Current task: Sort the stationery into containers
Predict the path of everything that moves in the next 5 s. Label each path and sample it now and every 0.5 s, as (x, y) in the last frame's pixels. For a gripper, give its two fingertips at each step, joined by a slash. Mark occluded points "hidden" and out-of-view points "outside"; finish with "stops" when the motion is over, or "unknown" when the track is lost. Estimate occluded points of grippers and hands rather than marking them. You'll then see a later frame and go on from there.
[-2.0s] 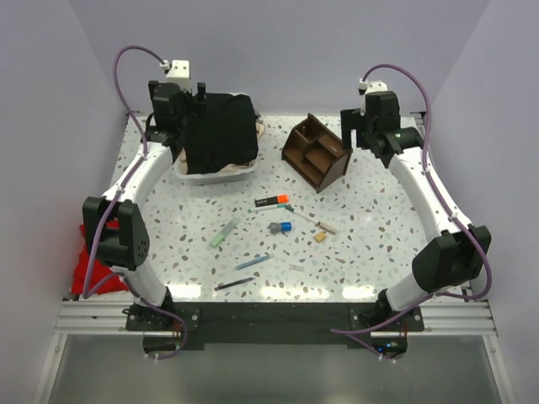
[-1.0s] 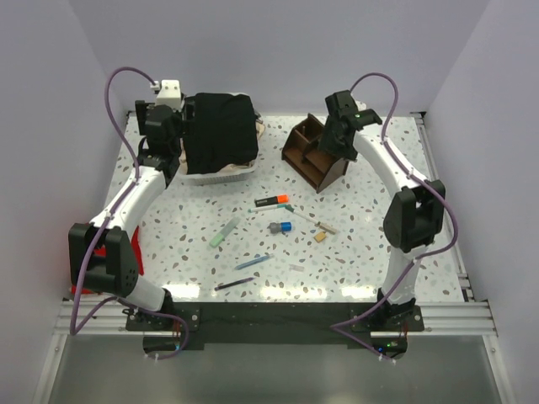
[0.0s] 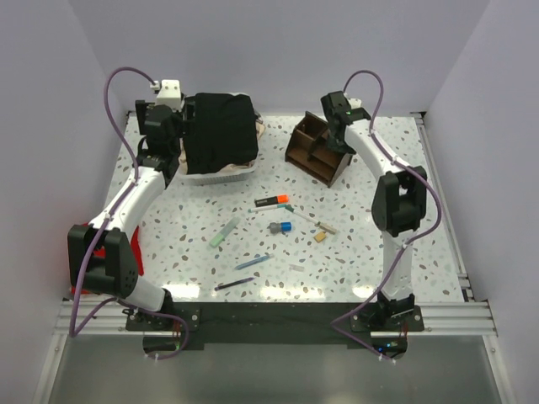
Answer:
brown wooden desk organizer: (318, 149) (321, 140) (327, 136) (327, 138) (328, 143) stops
left gripper: (140, 102)/(190, 104) (142, 102)/(192, 104) (144, 100)/(195, 102) (148, 98)/(199, 100) (153, 98)/(203, 102) (159, 99)/(208, 108) (168, 107)/(216, 122) (164, 113)/(213, 130) (163, 115)/(212, 134) (245, 146)/(264, 160) (270, 182)/(290, 186)
right gripper: (332, 148)/(343, 153) (333, 134)/(343, 139) (345, 128)/(355, 132) (351, 130)/(359, 134) (350, 137)/(359, 140) (343, 150)/(352, 166) (311, 172)/(325, 194) (284, 184)/(301, 199) (279, 183)/(295, 197) (308, 157)/(318, 174) (328, 151)/(339, 161)

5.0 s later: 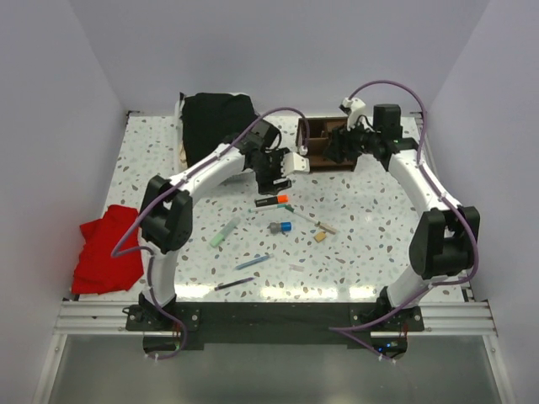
black highlighter with orange cap: (271, 200) (271, 200) (271, 200) (271, 200) (271, 200) (271, 200) (271, 197) (276, 170) (291, 117) (299, 105) (302, 107)
left gripper: (269, 182)/(290, 185) (272, 189)/(294, 193) (273, 190)/(295, 193) (272, 189)/(294, 192) (271, 193)/(292, 196) (273, 194)/(286, 199) (273, 194)/(282, 199) (280, 165)/(287, 171) (295, 108)/(300, 116) (305, 94)/(310, 104) (309, 97)/(313, 106)
right gripper: (328, 151)/(339, 162) (345, 149)/(356, 159) (348, 149)/(360, 159) (349, 150)/(360, 160) (349, 151)/(360, 161) (349, 151)/(361, 161) (351, 152)/(362, 162) (351, 150)/(362, 159) (353, 145)/(365, 153) (359, 142)/(372, 149) (361, 147)/(374, 152)

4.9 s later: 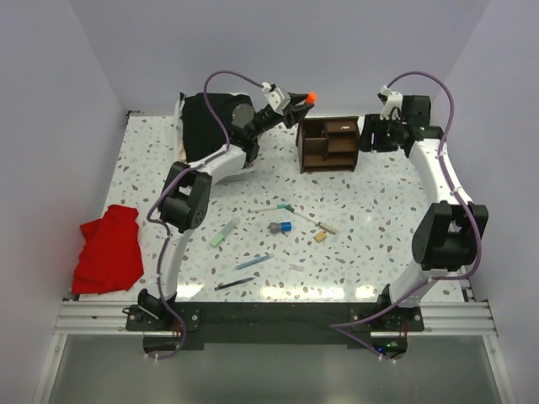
black highlighter with orange cap: (302, 107) (304, 110) (308, 116) (313, 130) (316, 136) (317, 137) hidden (317, 137) stops
left gripper: (308, 96)/(312, 105) (310, 99)/(315, 108) (315, 104)/(319, 113) (316, 104)/(321, 119) (292, 91)/(300, 112) (234, 167)/(253, 164) (176, 192)/(196, 179) (126, 173)/(152, 165) (110, 166)/(138, 158) (115, 164)/(144, 158) (117, 164)/(145, 158)
right gripper: (361, 146)/(374, 151) (361, 152)/(374, 157) (361, 157)/(374, 161) (360, 162)/(375, 166) (358, 165)/(373, 167) (344, 173)/(362, 175) (287, 184)/(306, 194) (235, 227)/(258, 226) (212, 238)/(237, 234) (208, 247)/(233, 241) (213, 246)/(226, 242)

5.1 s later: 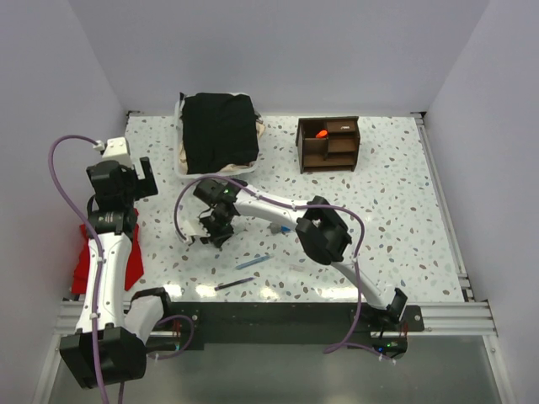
pale green highlighter: hidden (251, 143) (302, 121) (307, 123) (312, 127) (314, 130) stops
left gripper: (117, 164)/(145, 158) (128, 155)/(156, 152) (180, 171)/(199, 156) (189, 162)/(205, 140) (198, 157)/(212, 129) (210, 165)/(226, 141) (217, 189)/(235, 171) (213, 201)/(230, 178) stops
right gripper: (215, 245)/(224, 242) (249, 150)/(257, 154) (294, 106)/(302, 112) (299, 108)/(309, 114) (306, 116)/(315, 120) (306, 126)/(320, 127) (311, 141)/(325, 139) (288, 179)/(303, 189) (278, 198)/(293, 212) (281, 199)/(296, 210) (287, 204)/(297, 208)

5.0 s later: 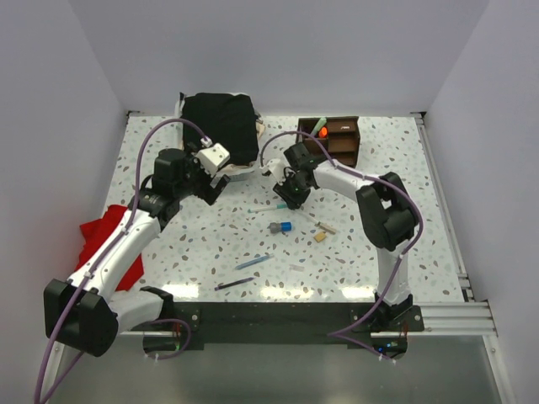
white marker with dark green cap: (303, 215) (305, 214) (307, 147) (313, 114) (315, 114) (309, 127) (311, 131) stops
left gripper: (211, 203)/(228, 178) (211, 203)/(228, 178) (213, 199)/(232, 174) (217, 190)/(235, 167) (221, 181)/(241, 159) (223, 179)/(244, 157) (235, 190)/(260, 177) (245, 194)/(271, 184) (276, 211)/(294, 197) (279, 209)/(291, 199) (280, 206)/(286, 200)
right gripper: (287, 205)/(297, 208) (291, 207)/(296, 206) (298, 133)/(305, 136) (309, 100)/(315, 104) (312, 99)/(319, 103) (305, 107)/(318, 112) (311, 102)/(326, 107) (309, 171)/(325, 180) (350, 156)/(364, 165) (354, 160)/(368, 168) (356, 165)/(370, 173)

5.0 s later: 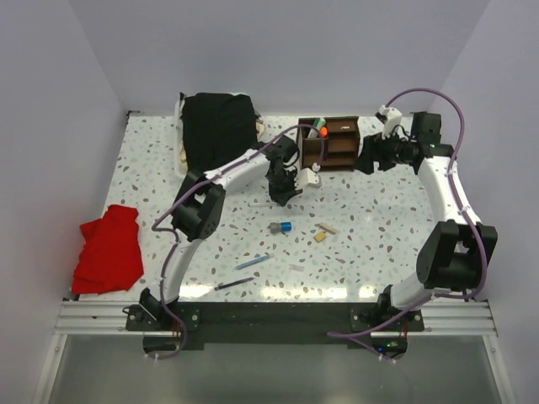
white marker with teal cap: (268, 205) (282, 169) (299, 136) (317, 113) (319, 118) (314, 126) stops
left gripper: (280, 205)/(286, 200) (292, 168)/(297, 162) (307, 130)/(311, 128) (323, 98)/(324, 104) (325, 100)/(328, 107) (318, 98)/(325, 113) (296, 119)/(307, 133) (248, 196)/(266, 187) (251, 235)/(272, 218) (259, 234)/(280, 218) (262, 245)/(284, 231)
right gripper: (356, 166)/(371, 173) (357, 165)/(371, 172) (358, 163)/(372, 170) (359, 162)/(372, 169) (358, 165)/(372, 172) (356, 167)/(371, 172) (352, 167)/(367, 172) (329, 189)/(346, 198) (335, 182)/(350, 192) (339, 179)/(353, 193) (339, 184)/(353, 198)

